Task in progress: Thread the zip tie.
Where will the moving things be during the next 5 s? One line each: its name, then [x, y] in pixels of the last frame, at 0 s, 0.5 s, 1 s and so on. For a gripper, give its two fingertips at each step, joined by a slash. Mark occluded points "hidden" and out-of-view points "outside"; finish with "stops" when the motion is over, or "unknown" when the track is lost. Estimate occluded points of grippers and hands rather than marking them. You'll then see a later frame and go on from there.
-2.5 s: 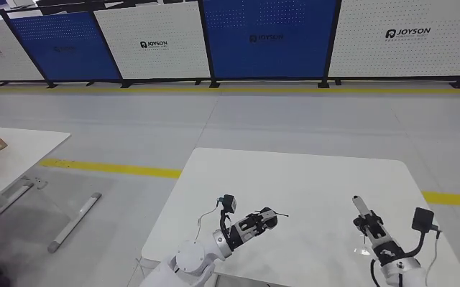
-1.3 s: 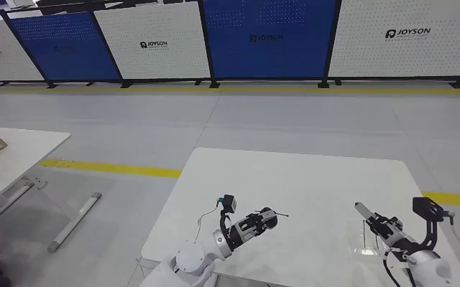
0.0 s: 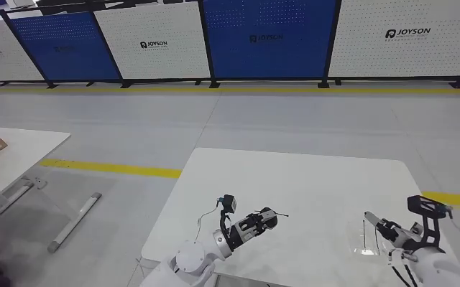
black zip tie: [364, 235] [364, 235] [364, 235] [364, 235] [364, 235] [364, 235] [364, 235] [364, 235] [369, 228] [370, 230] [372, 222]
robot's right gripper: [365, 214]/[410, 230] [353, 224]/[401, 233] [344, 228]/[391, 234] [352, 230]/[382, 235] [356, 233]/[381, 238] [357, 234]/[375, 237] [357, 234]/[373, 238] [362, 236]/[363, 237] [368, 228]/[368, 228] [367, 229]/[368, 229] [368, 220]/[369, 220]

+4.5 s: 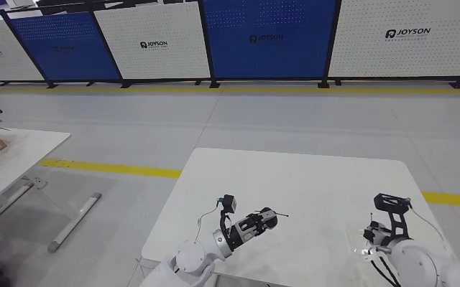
black zip tie: [272, 213] [273, 213] [276, 209] [275, 206] [286, 217] [290, 221] [290, 221] [290, 221] [291, 222] [295, 224] [294, 225]
black zip tie: [370, 230] [372, 222] [372, 222] [373, 222] [373, 221] [370, 220] [358, 226] [347, 226] [344, 225] [352, 223] [352, 223]
robot's left gripper: [276, 211]/[276, 210] [276, 211]/[276, 210] [277, 203]/[277, 203] [276, 201]/[276, 201] [296, 218]/[296, 218] [296, 219]/[296, 219] [296, 219]/[296, 219] [296, 219]/[296, 219] [296, 219]/[296, 219] [301, 223]/[301, 222] [299, 225]/[299, 225]
robot's right gripper: [367, 229]/[368, 229] [368, 220]/[369, 220] [368, 220]/[369, 220] [368, 220]/[369, 220] [368, 220]/[369, 220] [369, 215]/[369, 215] [358, 222]/[358, 223] [337, 222]/[337, 222] [341, 219]/[341, 219] [347, 218]/[347, 218] [347, 218]/[347, 218]

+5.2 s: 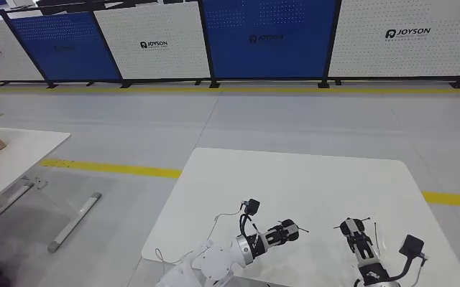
black zip tie: [352, 223] [336, 227] [334, 228] [331, 229] [329, 230] [326, 227] [327, 227] [326, 226] [324, 226] stops
robot's right gripper: [347, 218]/[347, 218] [332, 223]/[332, 223] [329, 221]/[329, 221] [330, 221]/[330, 221] [325, 224]/[325, 224] [323, 221]/[323, 221] [322, 220]/[322, 221] [322, 221]/[322, 221] [321, 220]/[321, 220] stops

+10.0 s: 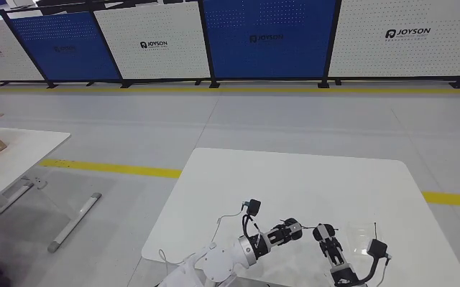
black zip tie: [295, 225] [295, 223] [295, 224] [294, 225] [294, 227] [292, 224] [288, 218] [283, 213] [283, 215] [287, 219] [291, 224]
black zip tie: [321, 228] [321, 228] [321, 228] [320, 229] [319, 229] [316, 225] [312, 216] [306, 210] [307, 211] [312, 217] [317, 222]
robot's left gripper: [302, 223]/[302, 223] [297, 227]/[306, 222] [298, 224]/[305, 221] [303, 223]/[304, 223] [306, 226]/[306, 226] [303, 224]/[303, 224] [297, 211]/[297, 211] [291, 207]/[291, 207] [297, 213]/[297, 213] [301, 218]/[301, 218] [302, 220]/[302, 220]
robot's right gripper: [318, 223]/[318, 224] [318, 224]/[318, 224] [318, 224]/[318, 224] [318, 224]/[318, 224] [317, 224]/[317, 224] [315, 223]/[317, 226] [322, 229]/[324, 236] [310, 232]/[330, 229] [303, 233]/[330, 229] [302, 232]/[330, 228] [302, 227]/[318, 224]

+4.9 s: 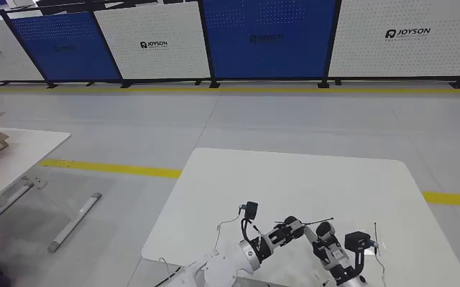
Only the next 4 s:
black zip tie: [291, 223] [293, 225] [295, 227] stops
black zip tie: [316, 222] [318, 224] [320, 227] [320, 228] [319, 229] [319, 229] [323, 231] [321, 227] [320, 227]
robot's left gripper: [302, 220]/[302, 220] [304, 223]/[304, 222] [306, 225]/[306, 225] [306, 225]/[307, 225] [306, 225]/[306, 225] [308, 227]/[308, 227] [309, 229]/[309, 229] [307, 226]/[307, 226] [307, 226]/[307, 226]
robot's right gripper: [301, 228]/[322, 224] [298, 229]/[312, 224] [298, 228]/[310, 224] [301, 227]/[307, 225] [304, 226]/[304, 226] [302, 228]/[302, 228] [298, 229]/[298, 229] [304, 228]/[304, 228] [301, 229]/[311, 226]

